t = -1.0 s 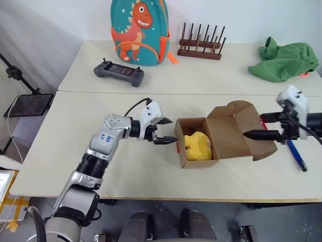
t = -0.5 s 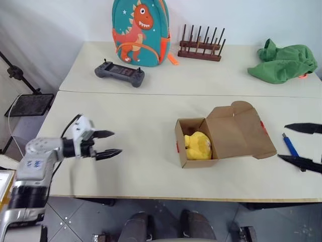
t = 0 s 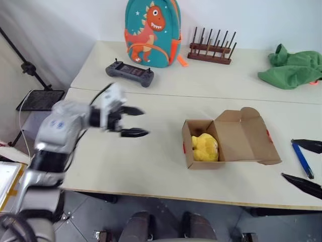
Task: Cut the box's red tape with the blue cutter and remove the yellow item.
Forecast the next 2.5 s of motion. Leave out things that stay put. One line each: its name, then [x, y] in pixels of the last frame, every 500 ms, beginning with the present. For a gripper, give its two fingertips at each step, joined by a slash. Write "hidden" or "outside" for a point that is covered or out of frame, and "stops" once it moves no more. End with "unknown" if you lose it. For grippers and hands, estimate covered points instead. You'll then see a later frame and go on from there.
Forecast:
yellow plush toy: [205, 148] [201, 147] [202, 148] [225, 127] [194, 107] [132, 125]
cardboard box with red tape: [230, 139] [226, 137] [229, 137] [225, 137] [224, 133] [223, 133]
left gripper: [149, 132]/[144, 113] [191, 146]/[185, 130] [202, 147]/[203, 137] [222, 121]/[221, 114] [188, 101]/[184, 97] [129, 121]/[121, 116]
right gripper: [281, 173]/[291, 140] [281, 179]/[294, 148] [277, 180]/[293, 151] [269, 174]/[284, 146] [246, 161]/[258, 135] [217, 157]/[226, 131]

